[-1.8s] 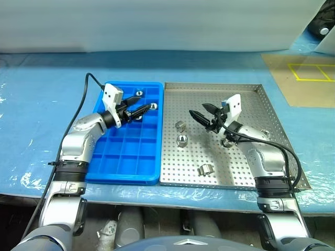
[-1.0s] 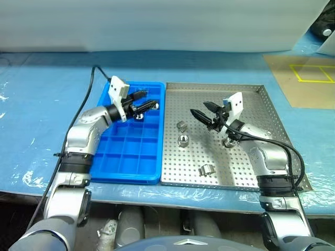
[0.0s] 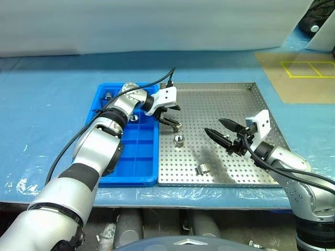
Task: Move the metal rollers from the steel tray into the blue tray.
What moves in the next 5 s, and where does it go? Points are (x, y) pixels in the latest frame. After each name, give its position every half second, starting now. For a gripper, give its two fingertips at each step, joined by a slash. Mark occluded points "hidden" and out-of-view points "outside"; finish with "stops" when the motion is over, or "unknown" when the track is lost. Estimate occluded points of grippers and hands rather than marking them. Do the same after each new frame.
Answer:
small metal roller: (177, 127) (176, 127) (175, 127) (172, 127) (171, 114) (169, 101) (129, 106) (105, 121) (108, 131) (116, 136) (115, 138)
metal roller: (179, 141) (178, 141) (176, 141) (173, 141) (174, 141) (174, 141) (188, 143) (198, 144) (202, 145) (199, 144) (196, 143)
large metal roller: (226, 140) (225, 139) (222, 139) (217, 138) (219, 138) (220, 138) hidden (254, 154) (253, 154) hidden hidden
large metal roller: (203, 169) (202, 168) (200, 168) (197, 167) (198, 168) (199, 168) (211, 173) (219, 177) (222, 179) (220, 177) (218, 175)
large metal roller: hidden hidden hidden hidden hidden (252, 147) (279, 162) (286, 169) (289, 173) (286, 170) (282, 166)
large metal roller: hidden hidden hidden hidden hidden hidden (276, 143) (286, 150) (290, 153) (286, 151) (282, 148)
left gripper: (181, 109)/(180, 125) (180, 118)/(177, 132) (178, 122)/(175, 132) (176, 124)/(175, 134) (175, 111)/(175, 120) (174, 97)/(175, 106) (133, 101)/(135, 110) (109, 116)/(113, 122) (112, 127)/(116, 132) (117, 124)/(125, 133) (127, 107)/(134, 118)
right gripper: (219, 120)/(204, 129) (221, 123)/(206, 131) (225, 124)/(208, 131) (227, 124)/(209, 130) (215, 113)/(200, 121) (204, 101)/(191, 111) (159, 99)/(152, 114) (138, 105)/(135, 122) (137, 110)/(134, 127) (142, 110)/(138, 126) (152, 106)/(148, 122)

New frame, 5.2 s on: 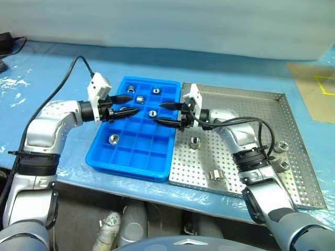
small metal roller: (114, 139) hidden hidden hidden hidden hidden hidden hidden (104, 144) (106, 142) (110, 139)
metal roller: (195, 143) (183, 141) (174, 141) (174, 140) (172, 140) (169, 139) (170, 138) (167, 121) (143, 122) (128, 122) (126, 123)
large metal roller: hidden (229, 142) (219, 138) (218, 137) (217, 137) (213, 136) (213, 136) hidden (233, 145) (235, 145) (238, 146)
large metal roller: (217, 175) (206, 169) (198, 167) (198, 167) (197, 167) (195, 166) (195, 166) (200, 168) (209, 171) (212, 172) (214, 172)
large metal roller: (281, 165) (263, 154) hidden hidden hidden hidden hidden hidden hidden hidden hidden
large metal roller: (281, 147) hidden hidden hidden hidden hidden hidden (253, 130) hidden hidden (277, 142)
left gripper: (135, 98)/(140, 110) (185, 110)/(186, 123) (182, 126)/(181, 139) (182, 131)/(180, 144) (180, 134)/(177, 148) (177, 136)/(173, 149) (176, 135)/(173, 146) (174, 118)/(173, 128) (149, 117)/(150, 127) (133, 117)/(137, 127) (130, 118)/(135, 127)
right gripper: (159, 105)/(153, 120) (199, 102)/(188, 115) (216, 111)/(200, 121) (213, 119)/(200, 131) (213, 124)/(199, 136) (211, 126)/(197, 138) (207, 128)/(195, 141) (195, 124)/(184, 138) (173, 118)/(167, 133) (167, 117)/(162, 133) (168, 119)/(163, 135)

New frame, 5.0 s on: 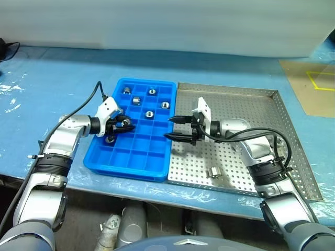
small metal roller: (110, 139) (111, 139) (105, 143) hidden (85, 158) (77, 167) (71, 174) (72, 172) (74, 169) hidden (109, 142)
metal roller: (126, 123) (132, 125) (124, 127) (114, 132) (104, 138) (95, 144) (88, 149) (91, 147) (93, 145) hidden (130, 127)
large metal roller: (238, 146) (239, 146) (234, 144) (225, 139) (215, 134) (208, 131) (200, 128) (190, 118) (180, 109) (146, 124) (118, 141)
large metal roller: (214, 172) (215, 172) (211, 172) (204, 168) (197, 165) (192, 164) (187, 163) (189, 163) (190, 164) (205, 169) (217, 175)
large metal roller: hidden hidden (269, 158) (259, 150) (248, 142) (240, 136) (232, 131) hidden hidden hidden (280, 162)
large metal roller: (277, 142) (278, 142) hidden hidden (245, 124) (236, 119) (227, 116) hidden hidden hidden (278, 143)
left gripper: (130, 118)/(135, 127) (135, 111)/(142, 126) (165, 107)/(169, 123) (191, 119)/(195, 133) (214, 129)/(218, 138) (210, 127)/(215, 139) (204, 125)/(209, 134) (195, 115)/(198, 125) (186, 105)/(187, 116) (153, 120)/(157, 131) (125, 136)/(129, 148)
right gripper: (168, 119)/(163, 135) (171, 118)/(165, 134) (197, 112)/(188, 125) (220, 122)/(206, 134) (239, 130)/(221, 140) (241, 133)/(222, 143) (243, 134)/(224, 143) (221, 117)/(205, 129) (198, 100)/(186, 114) (171, 108)/(165, 123) (147, 119)/(148, 137)

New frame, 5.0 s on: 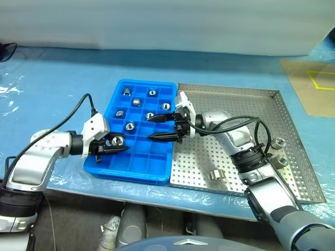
large metal roller: (118, 141) (114, 149) (123, 159) (123, 159) (111, 164) (110, 166) (109, 166) (109, 166) (108, 166) (110, 165) (116, 162)
large metal roller: (217, 175) (218, 176) (218, 176) (218, 176) (208, 170) (206, 169) (207, 168) (207, 168) (205, 154) (188, 134) (158, 126)
large metal roller: (280, 162) (282, 164) (281, 164) (282, 164) hidden (264, 151) (263, 151) (262, 151) (261, 150) hidden hidden
large metal roller: (278, 143) (281, 145) (281, 145) (280, 145) (264, 135) (261, 134) (260, 133) (259, 133) (258, 132) (259, 133) hidden
left gripper: (125, 136)/(129, 148) (121, 144)/(125, 156) (125, 143)/(130, 163) (143, 122)/(147, 141) (180, 133)/(181, 152) (182, 139)/(181, 158) (181, 142)/(180, 162) (180, 146)/(179, 166) (175, 145)/(175, 165) (155, 127)/(155, 146) (129, 117)/(132, 135)
right gripper: (147, 119)/(148, 137) (143, 124)/(144, 143) (145, 124)/(146, 143) (162, 123)/(162, 141) (197, 138)/(191, 154) (202, 149)/(195, 165) (203, 152)/(197, 168) (205, 155)/(198, 170) (201, 147)/(195, 157) (182, 129)/(178, 138) (152, 122)/(150, 132)

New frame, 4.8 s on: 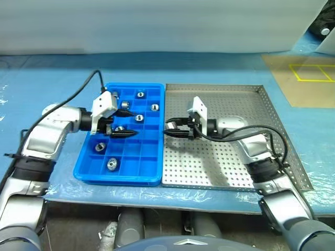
small metal roller: (100, 147) (110, 141) (110, 141) (110, 141) (107, 142) (94, 150) (90, 154) hidden hidden (99, 147) (107, 143)
metal roller: (120, 130) (130, 125) hidden hidden hidden (107, 134) (107, 134) (108, 134) (108, 134) (114, 132) (126, 127)
large metal roller: (112, 164) (121, 158) (121, 158) (120, 158) (118, 159) hidden hidden hidden (104, 170) (108, 167) (117, 160)
large metal roller: (171, 126) (138, 127) (139, 134) (139, 141) (138, 146) hidden hidden hidden (122, 154) (128, 152) (137, 147)
large metal roller: hidden (280, 164) (279, 163) (279, 162) hidden (251, 145) (248, 142) (237, 136) (226, 130) (188, 124) (160, 124)
large metal roller: hidden (278, 145) (278, 144) (277, 144) hidden (250, 128) (250, 128) hidden hidden (267, 136) (274, 141)
left gripper: (137, 115)/(138, 133) (116, 121)/(124, 138) (130, 120)/(136, 137) (143, 119)/(148, 137) (165, 117)/(167, 135) (193, 126)/(192, 146) (198, 131)/(196, 151) (184, 132)/(182, 151) (170, 133)/(169, 152) (139, 127)/(140, 145) (119, 127)/(125, 145)
right gripper: (165, 121)/(163, 132) (132, 122)/(130, 132) (143, 119)/(140, 131) (154, 117)/(150, 130) (175, 109)/(169, 122) (234, 123)/(221, 129) (252, 127)/(236, 130) (237, 124)/(224, 128) (222, 121)/(213, 125) (180, 118)/(175, 125) (150, 119)/(148, 128)

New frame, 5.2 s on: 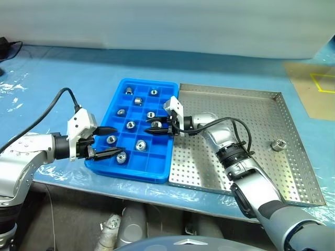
small metal roller: (111, 140) (111, 140) hidden hidden hidden hidden hidden (99, 147) (108, 141) (113, 140) (114, 139)
metal roller: (130, 125) (130, 125) hidden hidden hidden hidden (110, 133) (118, 130) (128, 126) (132, 125) (132, 125)
large metal roller: (121, 157) (121, 157) hidden hidden hidden hidden (105, 168) (111, 164) (119, 158) (122, 157) (123, 156)
large metal roller: (141, 145) (141, 145) (133, 149) (123, 152) (124, 152) (125, 152) (124, 152) (130, 150) (139, 146) (142, 145) (142, 145)
large metal roller: (157, 125) (159, 131) (153, 131) (142, 132) (143, 132) hidden hidden (150, 131) (159, 130) (162, 130) (163, 129)
large metal roller: (278, 145) (279, 145) hidden hidden (254, 130) (251, 130) (234, 126) (195, 132) (164, 146) (163, 157) (159, 166)
left gripper: (118, 130)/(125, 149) (130, 122)/(135, 140) (162, 120)/(166, 139) (197, 124)/(197, 143) (196, 127)/(195, 146) (189, 129)/(189, 149) (171, 129)/(169, 147) (148, 133)/(151, 151) (127, 141)/(134, 160) (130, 143)/(137, 162) (137, 140)/(143, 159)
right gripper: (146, 121)/(144, 130) (154, 116)/(151, 128) (189, 114)/(181, 124) (227, 116)/(213, 122) (254, 119)/(241, 118) (252, 123)/(240, 123) (234, 120)/(223, 122) (188, 128)/(183, 134) (150, 145)/(152, 156) (149, 153)/(152, 166) (147, 146)/(151, 163)

